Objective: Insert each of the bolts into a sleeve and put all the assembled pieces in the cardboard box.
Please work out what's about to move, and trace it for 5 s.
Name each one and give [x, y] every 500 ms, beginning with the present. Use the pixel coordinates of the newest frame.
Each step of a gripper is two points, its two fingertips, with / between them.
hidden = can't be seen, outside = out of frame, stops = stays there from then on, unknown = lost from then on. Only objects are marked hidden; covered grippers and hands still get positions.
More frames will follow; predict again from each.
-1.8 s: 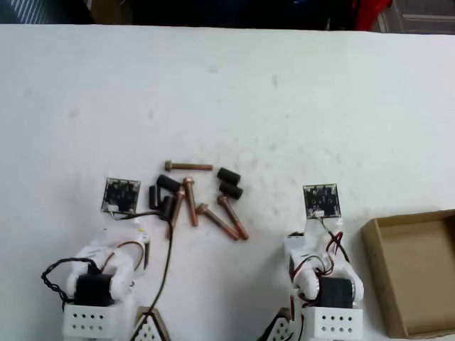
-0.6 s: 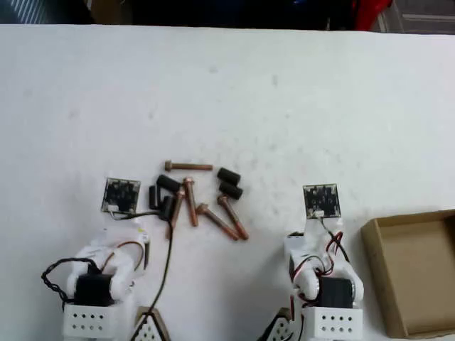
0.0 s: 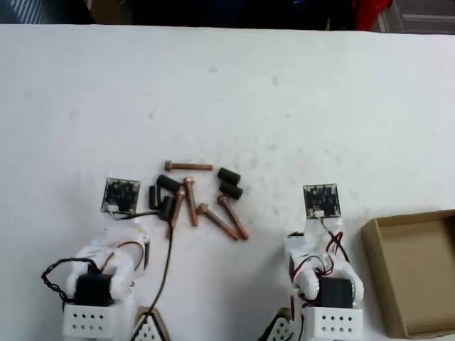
right gripper: [311, 243]/[318, 243] [311, 243]/[318, 243] [309, 238]/[316, 237] [310, 227]/[318, 224] [314, 211]/[323, 208] [317, 195]/[327, 191] [286, 196]/[297, 188] [255, 197]/[266, 184] [225, 198]/[236, 180] [225, 199]/[234, 183] [226, 199]/[233, 185]

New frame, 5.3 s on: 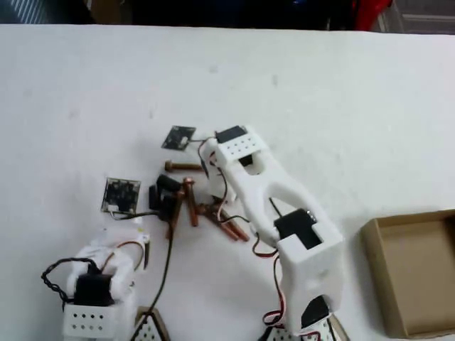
black sleeve: hidden hidden hidden hidden hidden [242, 174] [240, 174] [237, 174] [243, 175] [249, 176] [250, 169]
left gripper: [128, 229]/[135, 230] [128, 229]/[135, 230] [128, 229]/[135, 230] [128, 229]/[135, 230] [128, 229]/[135, 230] [128, 229]/[135, 230] [128, 229]/[135, 230] [124, 229]/[131, 230] [102, 229]/[109, 229] [81, 229]/[88, 229] [88, 219]/[95, 221]
right gripper: [226, 198]/[232, 185] [227, 185]/[235, 173] [255, 190]/[264, 179] [271, 212]/[282, 202] [256, 199]/[268, 190] [241, 185]/[255, 177] [233, 180]/[247, 172] [230, 180]/[244, 172] [236, 180]/[250, 173] [241, 181]/[256, 174] [242, 172]/[257, 165]

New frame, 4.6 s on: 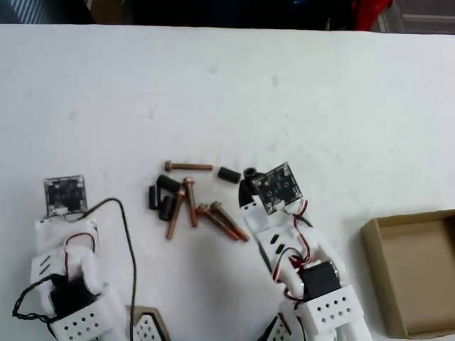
black sleeve: [250, 176] [250, 167] [251, 160] [255, 159] [259, 157] [261, 157] [262, 157] [262, 157] [260, 157] [252, 160] [233, 167]
copper bolt: [175, 213] [175, 213] [175, 213] [175, 213] [175, 213] [175, 213] [175, 213] [175, 213] [171, 214] [165, 206] [153, 199]
left gripper: [77, 229]/[84, 229] [91, 217]/[98, 218] [107, 207]/[116, 210] [133, 203]/[147, 208] [159, 200]/[177, 206] [167, 199]/[187, 206] [164, 201]/[183, 207] [167, 202]/[182, 207] [167, 204]/[179, 208] [162, 194]/[174, 198] [148, 182]/[162, 185]
right gripper: [242, 181]/[257, 174] [242, 170]/[257, 163] [242, 160]/[258, 154] [246, 158]/[263, 153] [250, 156]/[267, 151] [252, 155]/[269, 151] [252, 155]/[269, 151] [252, 155]/[269, 151] [251, 155]/[268, 151] [243, 158]/[260, 153] [224, 166]/[240, 159]

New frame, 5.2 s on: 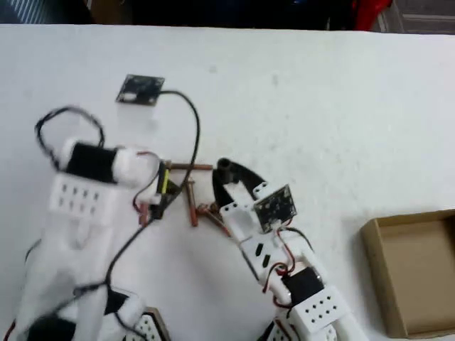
black sleeve: [225, 170] [203, 183] [194, 185] [195, 186] [195, 186] [196, 185] [197, 185] [198, 185] [197, 185] stops
copper bolt: [146, 199] [144, 158] [147, 133] [179, 139] [185, 140] [186, 154] [184, 153] [184, 152] [185, 154] [188, 163] [191, 172]
left gripper: [141, 178]/[156, 181] [137, 158]/[152, 160] [141, 130]/[158, 131] [173, 136]/[189, 138] [179, 136]/[197, 138] [181, 151]/[198, 154] [178, 150]/[196, 152] [178, 148]/[195, 150] [179, 149]/[202, 154] [180, 157]/[215, 167] [182, 165]/[228, 180]
right gripper: [215, 170]/[231, 162] [194, 183]/[210, 173] [185, 185]/[200, 175] stops

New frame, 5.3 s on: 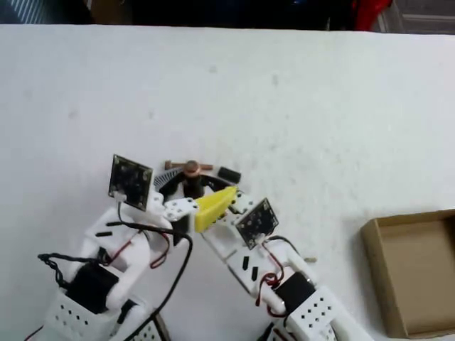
black sleeve: [193, 187] [202, 189] [211, 190] [260, 179] [302, 172] hidden hidden hidden hidden hidden hidden
copper bolt: [193, 177] [202, 180] [210, 183] [259, 171] [302, 163] hidden hidden hidden hidden hidden hidden
left gripper: [183, 169]/[236, 188] [147, 163]/[177, 173] [112, 158]/[117, 159] [103, 177]/[108, 178] [108, 193]/[113, 193] [119, 211]/[125, 212] [125, 221]/[131, 222] stops
right gripper: [185, 185]/[200, 175] [194, 188]/[209, 179] [204, 190]/[218, 182] [251, 178]/[267, 173] [292, 169]/[311, 166] [351, 186]/[368, 184] [399, 215]/[413, 212] [410, 232]/[423, 229] [413, 233]/[426, 230] [406, 239]/[419, 236] [397, 248]/[410, 245]

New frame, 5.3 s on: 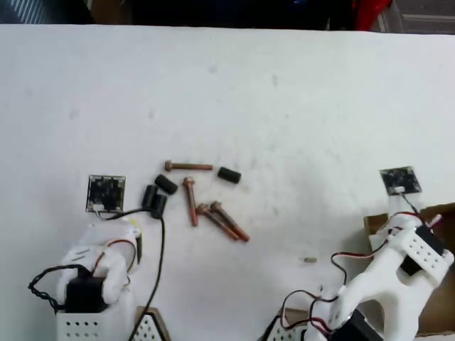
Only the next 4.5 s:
cardboard box: [422, 270] [418, 264] [414, 255] [407, 229] [404, 211] stops
left gripper: [125, 222]/[132, 222] [124, 223]/[130, 224] [124, 223]/[130, 224] [124, 223]/[130, 224] [124, 223]/[130, 224] [124, 223]/[131, 224] [125, 223]/[132, 224] [125, 223]/[132, 224] [126, 224]/[132, 224] [116, 224]/[122, 224]
right gripper: [392, 253]/[405, 250] [383, 245]/[395, 242] [372, 231]/[385, 229] [360, 214]/[373, 212] [345, 191]/[359, 189] [324, 171]/[340, 166] [302, 151]/[320, 144] [278, 176]/[293, 168] [254, 201]/[265, 191] [250, 199]/[262, 189]

